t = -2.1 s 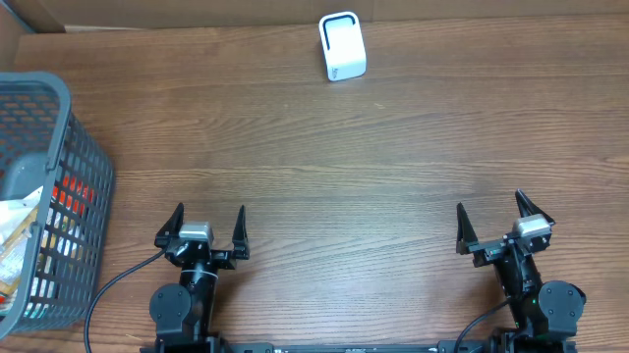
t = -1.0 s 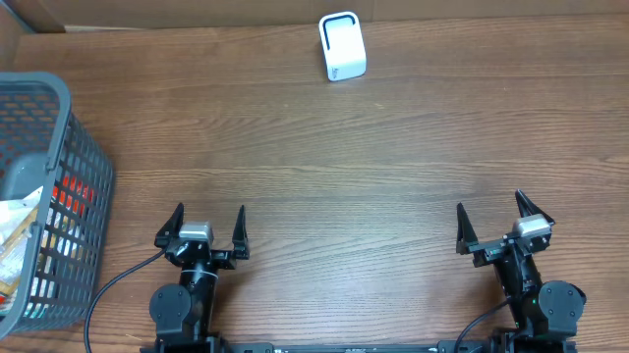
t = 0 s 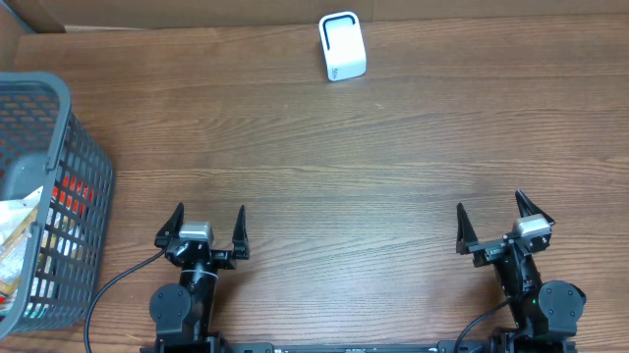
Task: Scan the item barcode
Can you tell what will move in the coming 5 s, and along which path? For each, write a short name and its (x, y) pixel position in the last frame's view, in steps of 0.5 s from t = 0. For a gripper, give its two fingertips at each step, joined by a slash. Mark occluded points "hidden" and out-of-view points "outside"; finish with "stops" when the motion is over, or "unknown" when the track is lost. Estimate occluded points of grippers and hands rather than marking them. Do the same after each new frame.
robot's left gripper: (185, 205)/(238, 208) (185, 205)/(238, 208) (185, 205)/(238, 208) (185, 205)/(237, 208) (185, 205)/(238, 208) (183, 204)/(236, 207) (178, 198)/(233, 200) (172, 159)/(228, 161) (148, 104)/(210, 104) (55, 140)/(111, 105) outside
robot's right gripper: (459, 205)/(513, 192) (459, 205)/(513, 192) (459, 205)/(513, 192) (459, 205)/(513, 192) (460, 204)/(515, 191) (459, 206)/(513, 193) (467, 205)/(525, 191) (474, 195)/(534, 179) (472, 162)/(526, 153) (449, 141)/(491, 143) (447, 146)/(488, 148)

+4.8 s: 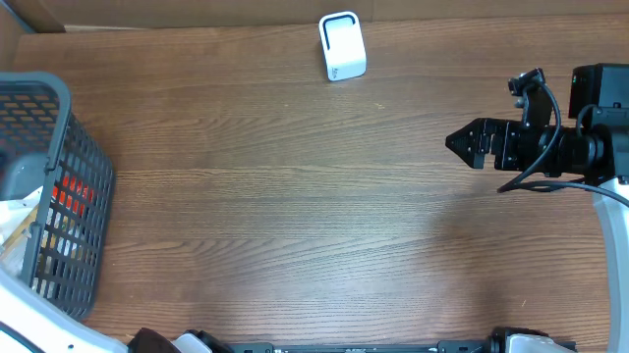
orange spaghetti packet: (34, 240) (34, 240) (34, 240) (35, 241) (40, 242) (42, 243) (41, 243) (43, 245) (46, 249) (46, 249) (29, 237)
robot's left gripper: outside outside (19, 264)/(23, 215) (26, 253)/(26, 237) (24, 245)/(24, 243) (9, 221)/(9, 221) (37, 257)/(39, 214) (38, 233)/(38, 229) (42, 238)/(42, 232) (57, 253)/(55, 248) (53, 245)/(50, 241)
robot's right gripper: (447, 143)/(488, 145) (447, 151)/(488, 153) (448, 158)/(490, 161) (448, 159)/(490, 162) (448, 159)/(490, 162) (449, 157)/(490, 160) stops

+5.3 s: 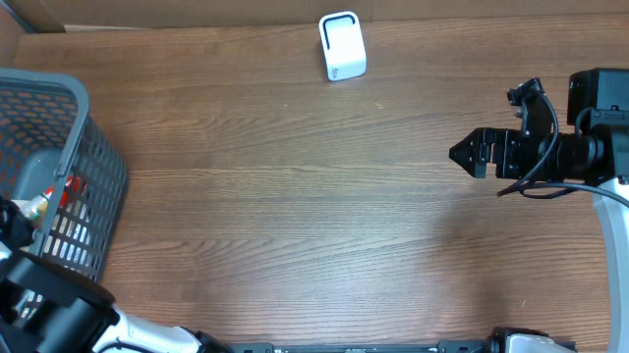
orange spaghetti packet: (18, 229) (3, 157) (101, 81) (287, 124) (359, 176) (368, 193) stops
robot's left gripper: (28, 238)/(24, 233) outside (93, 67)/(100, 62) (322, 139)/(328, 140) (368, 184)/(374, 183) (356, 193)/(400, 189) (266, 94)/(319, 86) (6, 154)/(49, 102) outside/(24, 169) (30, 254)/(60, 213) (48, 265)/(80, 224)

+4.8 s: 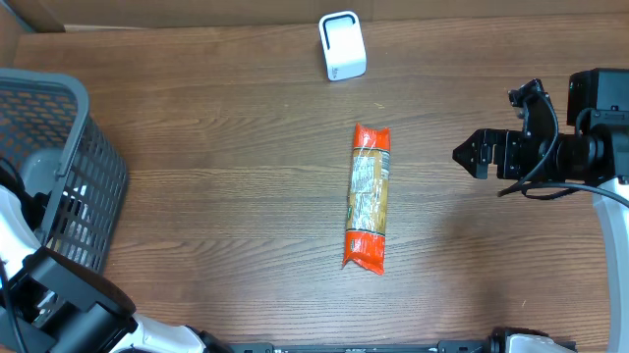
white tube with gold cap: hidden hidden hidden hidden hidden hidden hidden (24, 165) (16, 146) (14, 108) (174, 72)
cream and brown snack pouch: (43, 237) (46, 237) (49, 235) (51, 230) (51, 227) (53, 224) (52, 222) (52, 207) (55, 206) stops
robot's left gripper: (47, 265)/(77, 224) (51, 267)/(86, 229) (65, 256)/(88, 234) (74, 259)/(98, 236) (76, 248)/(83, 242) (79, 253)/(94, 238) (81, 242)/(83, 241) (27, 170)/(28, 169) (22, 154)/(23, 153) outside (200, 81)/(201, 81)

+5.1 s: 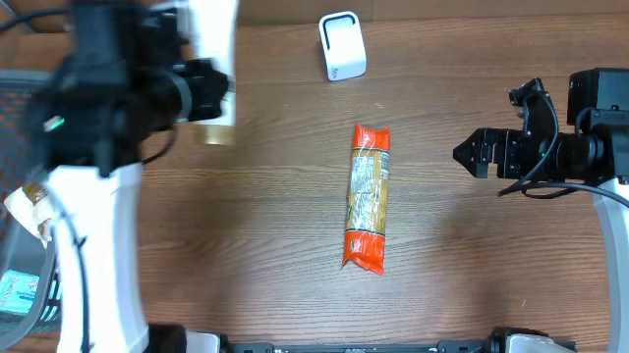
white tube with gold cap: (214, 65) (258, 100) (302, 136) (329, 158) (330, 163) (331, 167) stops
robot's left gripper: (227, 87)/(228, 87) (299, 125)/(300, 125) (326, 160)/(326, 160) (325, 178)/(343, 177) (324, 182)/(356, 181) (267, 135)/(324, 131) (155, 125)/(225, 107) (124, 131)/(196, 111) (120, 129)/(191, 109) (121, 128)/(192, 107) (103, 122)/(175, 98)

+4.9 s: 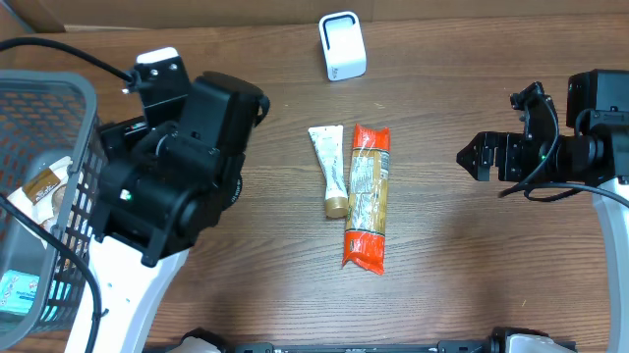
cream and brown snack pouch: (57, 208) (57, 208) (57, 208) (57, 208) (57, 208) (57, 208) (59, 206) (60, 202) (56, 191) (29, 151) (12, 108)
robot's left gripper: (117, 127)/(188, 105) outside/(24, 91) outside outside/(1, 172) (34, 242)/(62, 201) (37, 237)/(69, 202) (48, 234)/(81, 202) (73, 215)/(85, 204) (79, 209)/(83, 205) (15, 161)/(19, 158) outside

